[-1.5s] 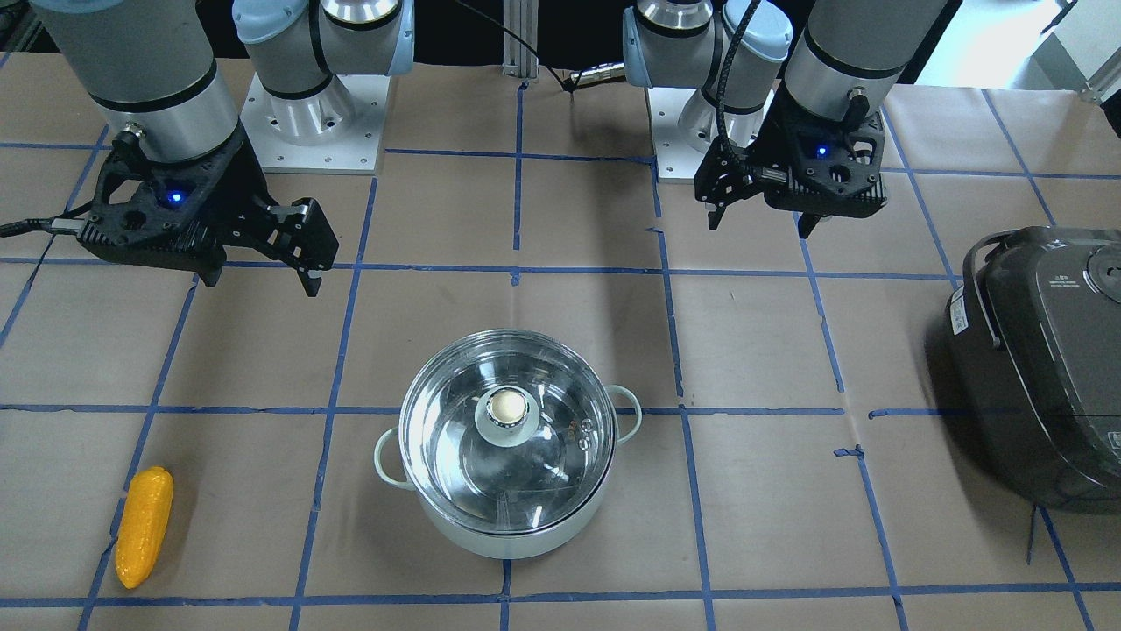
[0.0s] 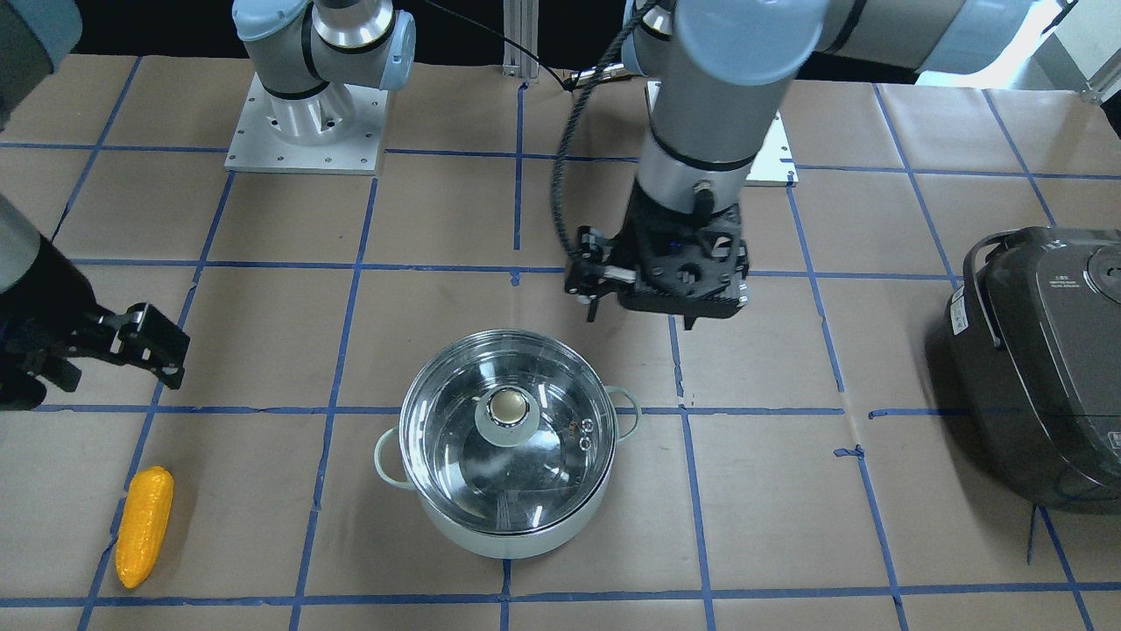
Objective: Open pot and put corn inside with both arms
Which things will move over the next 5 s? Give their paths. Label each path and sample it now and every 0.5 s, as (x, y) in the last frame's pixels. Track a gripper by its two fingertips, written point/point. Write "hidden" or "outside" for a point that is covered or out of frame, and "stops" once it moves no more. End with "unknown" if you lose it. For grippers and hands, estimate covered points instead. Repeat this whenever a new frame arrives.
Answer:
yellow corn cob: (144, 526) (144, 526) (144, 526) (130, 500) (101, 443) (72, 386) (140, 385) (216, 389) (344, 427) (475, 467) (495, 474)
glass pot lid with knob: (508, 429) (508, 429) (508, 429) (508, 429) (508, 429) (508, 429) (541, 420) (576, 409) (680, 437) (786, 468) (807, 488)
robot's left gripper: (681, 322)/(593, 315) (531, 380)/(446, 375) (523, 394)/(441, 388) (537, 403)/(455, 396) (548, 411)/(468, 406) (548, 416)/(472, 412) (533, 416)/(490, 414) (589, 388)/(542, 387) (775, 416)/(728, 414) (851, 455)/(811, 454) (827, 480)/(791, 480)
robot's right gripper: (181, 384)/(85, 387) (177, 514)/(95, 518) (184, 531)/(117, 537) (171, 532)/(138, 535) (133, 505)/(99, 508) (106, 404)/(67, 406) (141, 363)/(104, 363) (241, 397)/(201, 398) (433, 435)/(398, 440) (516, 443)/(485, 451) (531, 440)/(486, 453)

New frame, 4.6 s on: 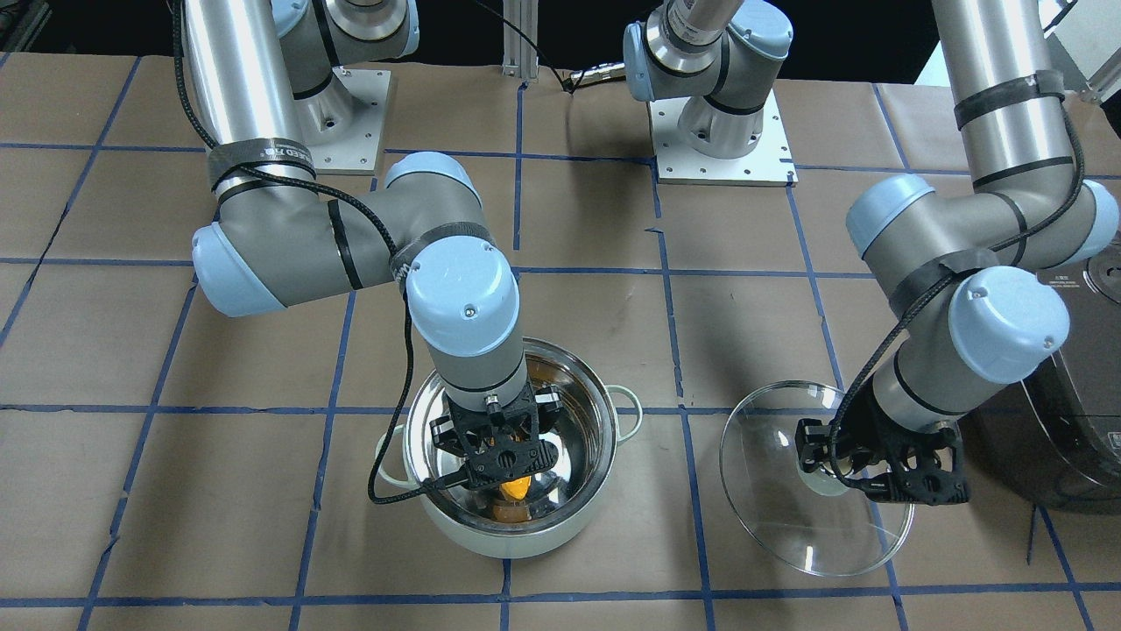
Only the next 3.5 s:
yellow corn cob: (513, 478) (487, 472) (469, 468) stops
glass pot lid with knob: (818, 477) (802, 492) (792, 503) stops
robot's left gripper: (843, 467)/(805, 466) (823, 481)/(788, 480) (832, 484)/(772, 483) (819, 384)/(742, 381) (826, 275)/(744, 270) (824, 264)/(742, 258) (814, 257)/(730, 250) (791, 245)/(707, 236)
robot's right gripper: (522, 443)/(492, 451) (535, 432)/(469, 451) (474, 390)/(388, 404) (332, 308)/(237, 307) (316, 272)/(224, 268) stops

